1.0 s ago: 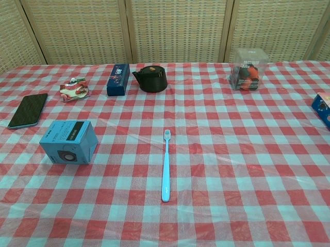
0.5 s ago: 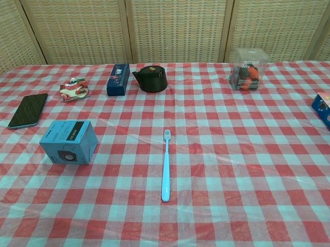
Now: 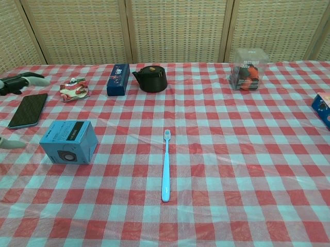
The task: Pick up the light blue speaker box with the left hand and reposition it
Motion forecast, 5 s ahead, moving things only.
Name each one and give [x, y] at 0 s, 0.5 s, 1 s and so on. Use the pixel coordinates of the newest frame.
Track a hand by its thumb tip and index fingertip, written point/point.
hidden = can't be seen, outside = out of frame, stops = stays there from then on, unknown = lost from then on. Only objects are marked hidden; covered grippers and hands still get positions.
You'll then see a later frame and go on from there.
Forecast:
light blue speaker box: [70, 142] [75, 138] [73, 127] [87, 116] [93, 143] [102, 145] [107, 142] [107, 143] [106, 141] [100, 137] [97, 155]
left robot hand: [25, 145]/[49, 83] [60, 148]/[78, 116] [60, 133]/[64, 112] [69, 113]/[78, 96] [79, 134]/[90, 123] [86, 138]/[115, 110] [84, 124]/[116, 83] [79, 150]/[115, 109] [93, 147]/[114, 120] [86, 138]/[97, 119] [84, 150]/[102, 134]

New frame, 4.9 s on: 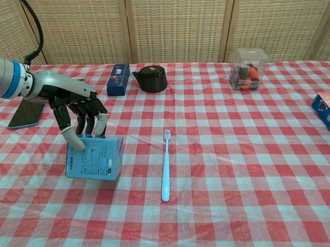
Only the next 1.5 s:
light blue speaker box: [95, 156] [103, 150] [107, 144] [107, 144]
left robot hand: [84, 149]/[97, 135] [88, 153]/[122, 130] [98, 112]/[127, 75] [15, 72]/[26, 7]

